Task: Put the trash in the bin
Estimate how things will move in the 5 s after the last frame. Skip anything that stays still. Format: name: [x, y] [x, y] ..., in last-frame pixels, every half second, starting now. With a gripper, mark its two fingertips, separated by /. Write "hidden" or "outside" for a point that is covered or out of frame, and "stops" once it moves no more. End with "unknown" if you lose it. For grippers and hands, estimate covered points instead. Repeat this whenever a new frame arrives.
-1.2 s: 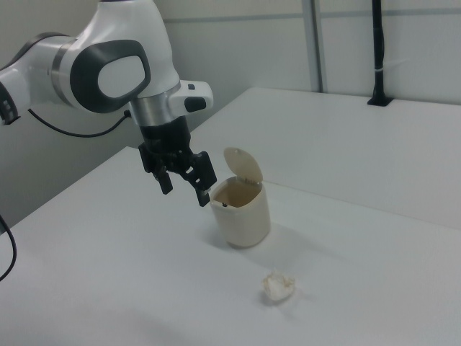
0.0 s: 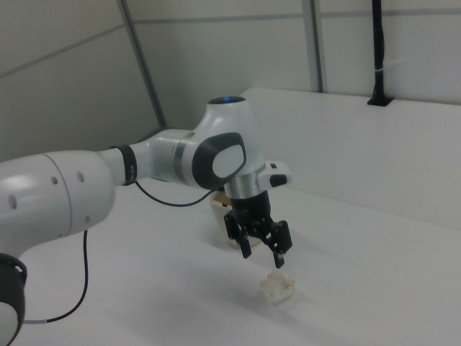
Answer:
crumpled white tissue: [278, 288] [276, 287] [275, 290] [268, 279] [252, 241] [236, 202] hidden hidden hidden hidden hidden
gripper: [279, 264]/[249, 256] [270, 283]/[250, 280] [262, 282]/[260, 282] [263, 276]/[262, 276] [244, 212]/[244, 212] [223, 170]/[222, 170] [232, 170]/[214, 170] [215, 211]/[187, 210] [192, 200]/[160, 191] [200, 199]/[168, 187] [209, 200]/[176, 189]

